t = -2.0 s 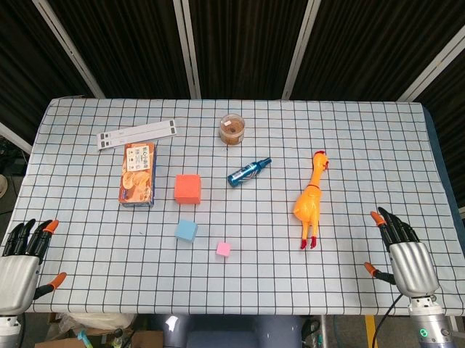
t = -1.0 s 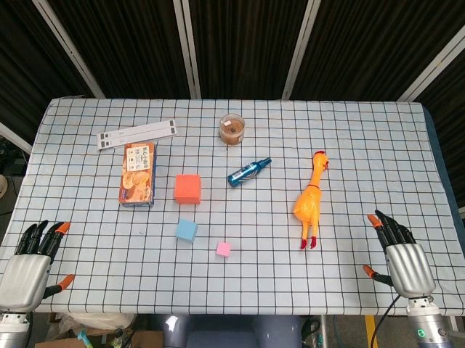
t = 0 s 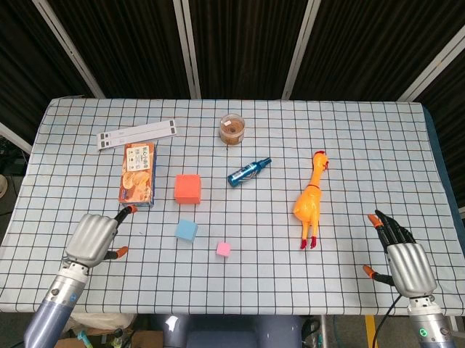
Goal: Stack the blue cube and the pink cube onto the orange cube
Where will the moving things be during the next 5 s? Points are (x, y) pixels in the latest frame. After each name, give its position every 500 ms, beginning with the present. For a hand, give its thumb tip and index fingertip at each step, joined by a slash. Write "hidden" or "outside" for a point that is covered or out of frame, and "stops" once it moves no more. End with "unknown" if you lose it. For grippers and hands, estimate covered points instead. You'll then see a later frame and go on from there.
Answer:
blue cube: (186, 231) (186, 231) (186, 231) (187, 231) (187, 231) (188, 233) (185, 226) (175, 189) (177, 180) (180, 179) (184, 183)
left hand: (126, 249)/(135, 209) (169, 246)/(183, 208) (177, 241)/(189, 207) (179, 243)/(190, 213) (179, 243)/(189, 215) (182, 244)/(191, 220) (179, 237)/(186, 214) (171, 202)/(174, 177) (174, 192)/(175, 167) (177, 191)/(179, 167) (181, 195)/(184, 170)

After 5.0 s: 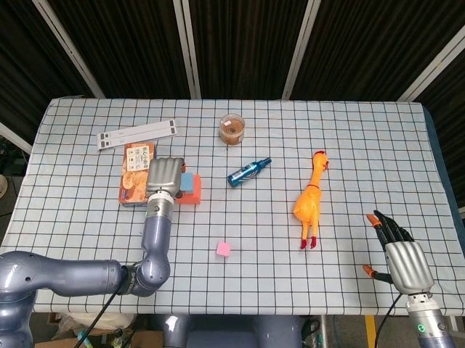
left hand: (181, 195)/(184, 170) (181, 195)/(184, 171) (181, 194)/(182, 170) (181, 194)/(182, 167) (183, 191)/(185, 160) (189, 194)/(193, 163) (203, 234)/(213, 207) (210, 252)/(219, 227) (215, 256)/(224, 234) (218, 256)/(225, 237) (219, 257)/(226, 240)

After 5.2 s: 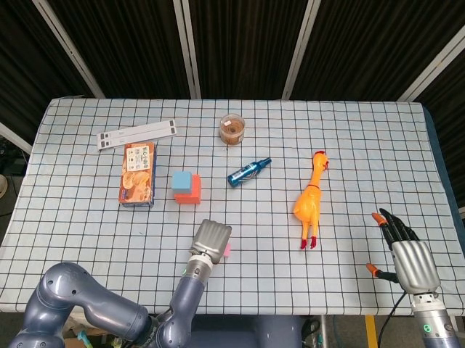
pink cube: (223, 249) (223, 249) (224, 249) (223, 249) (221, 246) (215, 230) (202, 204) (182, 181) (177, 175) stops
left hand: (219, 257)/(226, 241) (220, 256)/(225, 242) (221, 256)/(226, 242) (220, 256)/(225, 242) (218, 253)/(223, 238) (212, 238)/(217, 221) (197, 213)/(201, 194) (177, 191)/(180, 172) (172, 185)/(175, 166) stops

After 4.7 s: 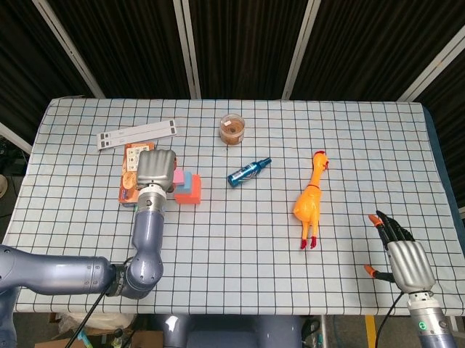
left hand: (173, 187)/(175, 168) (174, 188)/(175, 169) (174, 186)/(175, 167) (174, 185)/(176, 166) (174, 185)/(176, 160) (153, 183)/(156, 153) (144, 191)/(149, 161) (156, 200)/(159, 177) (163, 208)/(167, 187) (165, 213)/(170, 192) (167, 214)/(173, 193)

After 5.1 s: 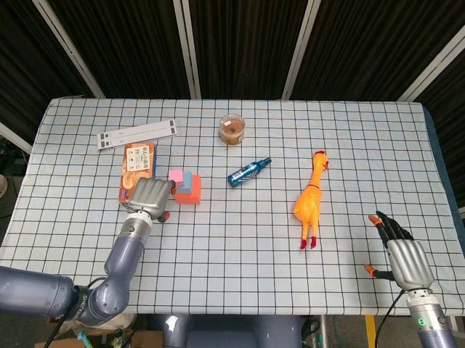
left hand: (168, 215)/(174, 193) (166, 216)/(171, 195) (165, 215)/(169, 194) (164, 215)/(169, 194) (163, 214)/(168, 193) (163, 215)/(167, 194) (151, 214)/(155, 189) (141, 211)/(146, 180) (147, 211)/(154, 178) (152, 212)/(159, 178) (155, 212)/(161, 179)

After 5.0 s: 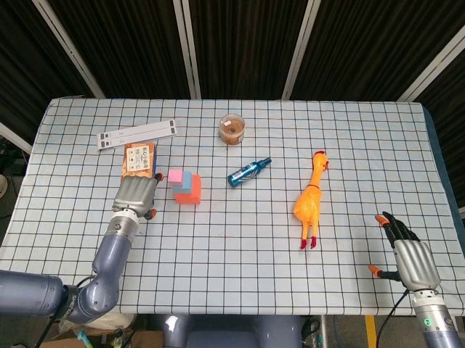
left hand: (155, 212)/(161, 179) (158, 213)/(165, 178) (160, 213)/(167, 178) (162, 213)/(170, 178) (163, 213)/(171, 178) (163, 213)/(170, 178) (163, 214)/(171, 178) (162, 214)/(170, 178) (152, 211)/(159, 172) (122, 222)/(126, 180) (92, 239)/(92, 194)

